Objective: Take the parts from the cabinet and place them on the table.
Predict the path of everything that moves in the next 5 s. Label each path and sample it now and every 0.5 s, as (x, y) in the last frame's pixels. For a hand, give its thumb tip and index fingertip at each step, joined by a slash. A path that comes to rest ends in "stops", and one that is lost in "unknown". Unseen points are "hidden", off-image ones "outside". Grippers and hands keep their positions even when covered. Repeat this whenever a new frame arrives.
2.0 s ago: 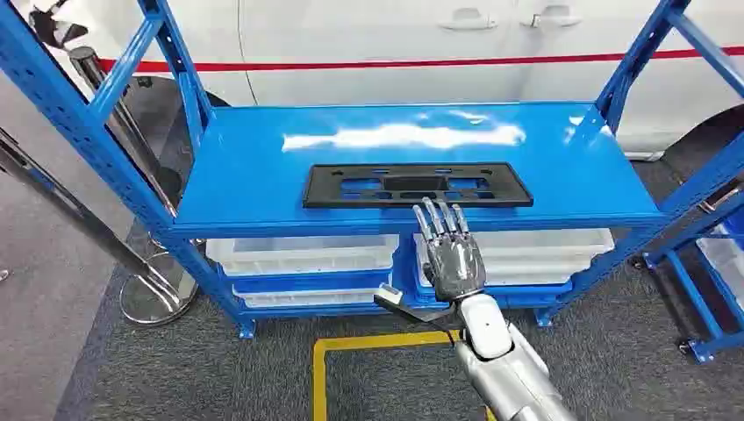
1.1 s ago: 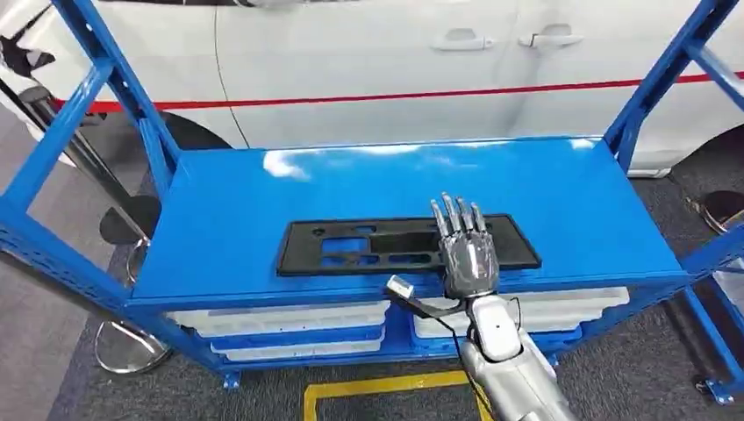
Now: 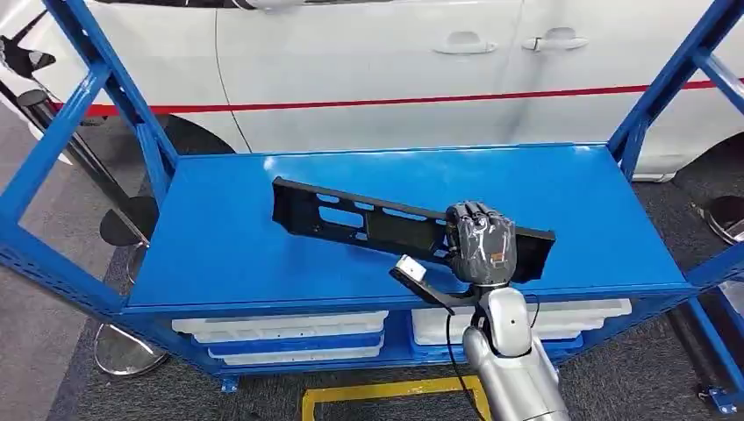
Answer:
black plastic license plate holder: (410, 231) (410, 229) (389, 205) (336, 218) (296, 241) (280, 248) (272, 248) (267, 245) stops
right five-fingered robot hand: (451, 243)/(451, 210) (451, 245)/(451, 212) (451, 224)/(449, 185) (422, 233)/(411, 192) (393, 245)/(378, 205) (378, 251)/(361, 210) (372, 251)/(354, 209) (369, 246)/(352, 205) stops

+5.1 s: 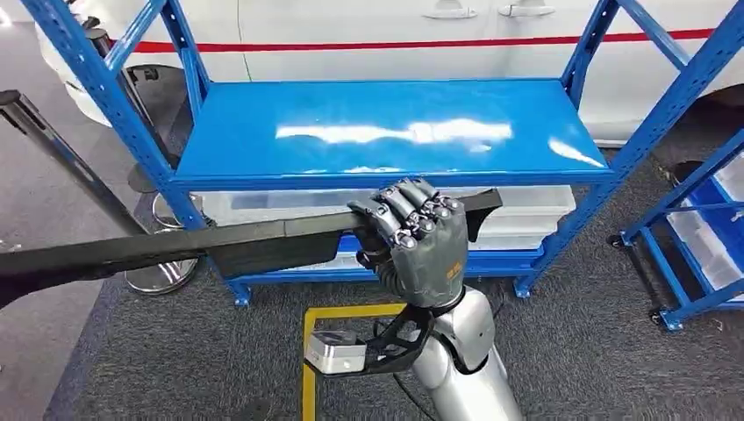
right five-fingered robot hand: (367, 245)/(350, 205) (369, 243)/(352, 201) (369, 242)/(353, 199) (368, 242)/(351, 200) (369, 244)/(353, 202) (371, 246)/(356, 205) (373, 248)/(358, 207) (365, 248)/(348, 207) (357, 248)/(337, 207) stops

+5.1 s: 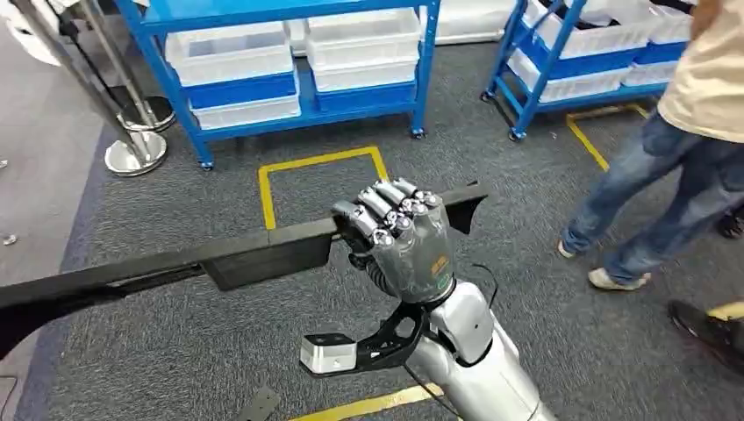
black plastic license plate holder: (257, 255) (261, 253) (265, 252) (267, 251) (269, 252) (270, 254) (263, 259) (273, 253) (273, 253) (277, 256) (285, 257)
right five-fingered robot hand: (357, 249)/(334, 209) (361, 249)/(337, 209) (364, 249)/(341, 209) (366, 248)/(343, 208) (369, 249)/(345, 210) (370, 251)/(347, 212) (365, 255)/(343, 216) (373, 251)/(349, 211) (372, 252)/(350, 211) (376, 255)/(355, 213) (384, 257)/(365, 216)

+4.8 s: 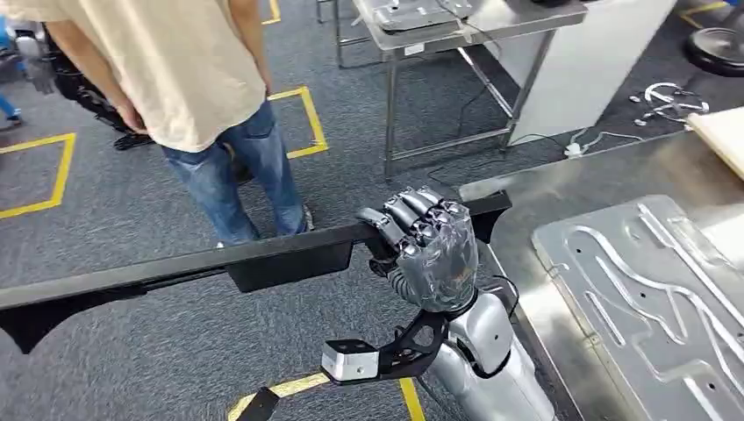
black plastic license plate holder: (280, 258) (292, 255) (303, 249) (345, 229) (386, 208) (450, 195) (503, 187) (536, 185) (554, 190) (550, 201) (546, 212)
right five-fingered robot hand: (379, 257)/(359, 215) (392, 257)/(374, 216) (401, 254)/(386, 210) (431, 243)/(422, 198) (461, 232)/(458, 185) (509, 222)/(512, 180) (560, 217)/(568, 178) (593, 220)/(606, 180) (607, 225)/(629, 179) (606, 229)/(642, 171) (605, 232)/(654, 163)

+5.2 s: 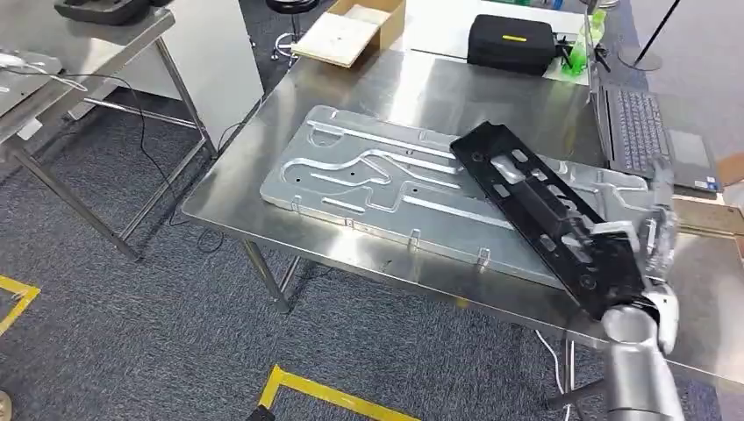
black plastic license plate holder: (544, 216) (562, 224) (595, 243) (637, 270) (681, 300) (723, 338) hidden hidden hidden hidden hidden
right five-fingered robot hand: (604, 234)/(659, 159) (459, 259)/(496, 159) (401, 271)/(432, 162) (400, 275)/(433, 168) (400, 279)/(434, 174) (401, 284)/(434, 180) (403, 287)/(435, 185) (401, 284)/(432, 180) (398, 281)/(428, 176) (396, 277)/(424, 173) (394, 274)/(420, 169)

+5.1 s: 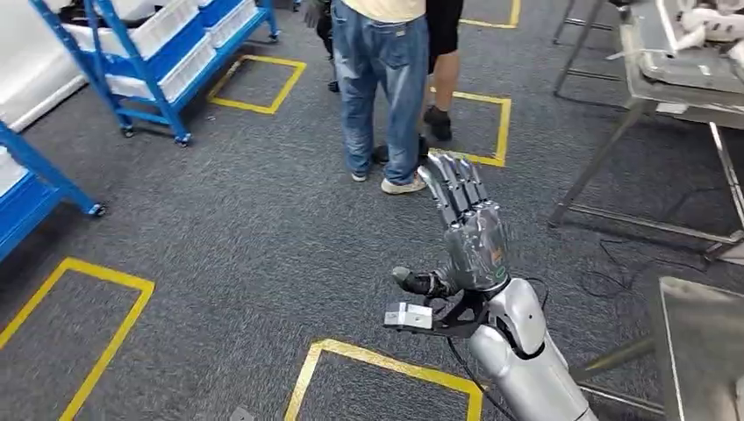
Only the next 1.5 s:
right five-fingered robot hand: (394, 273)/(420, 169) (393, 276)/(418, 179) (392, 279)/(416, 188) (402, 276)/(428, 188)

